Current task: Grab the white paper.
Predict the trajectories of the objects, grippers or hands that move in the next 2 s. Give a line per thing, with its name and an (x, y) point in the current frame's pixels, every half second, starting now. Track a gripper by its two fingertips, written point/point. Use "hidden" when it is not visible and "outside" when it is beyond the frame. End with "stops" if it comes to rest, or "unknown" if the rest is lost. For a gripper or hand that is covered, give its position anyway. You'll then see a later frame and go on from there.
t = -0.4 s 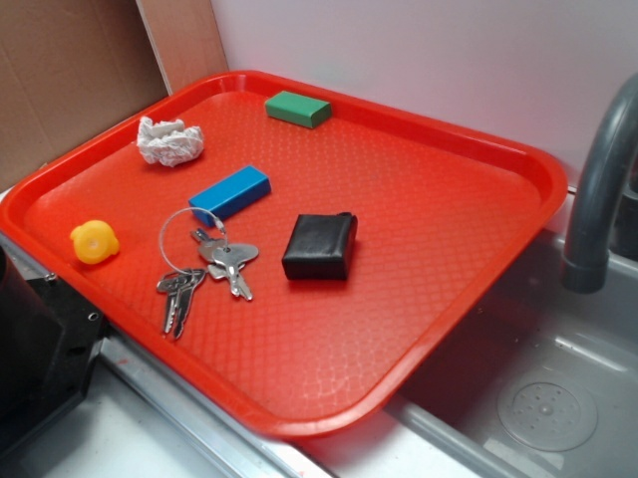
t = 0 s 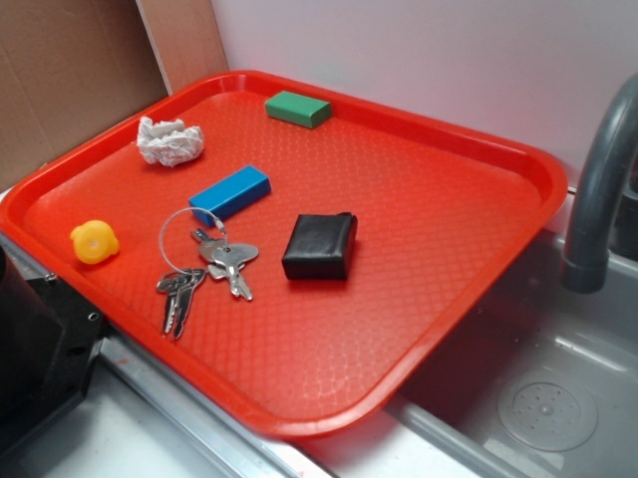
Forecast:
crumpled white paper: (169, 142) (169, 142) (172, 141) (178, 138) (183, 134)
robot's right gripper: outside (31, 40)/(108, 43) (32, 45)/(111, 35) (124, 109)/(189, 109) (176, 132)/(225, 138)

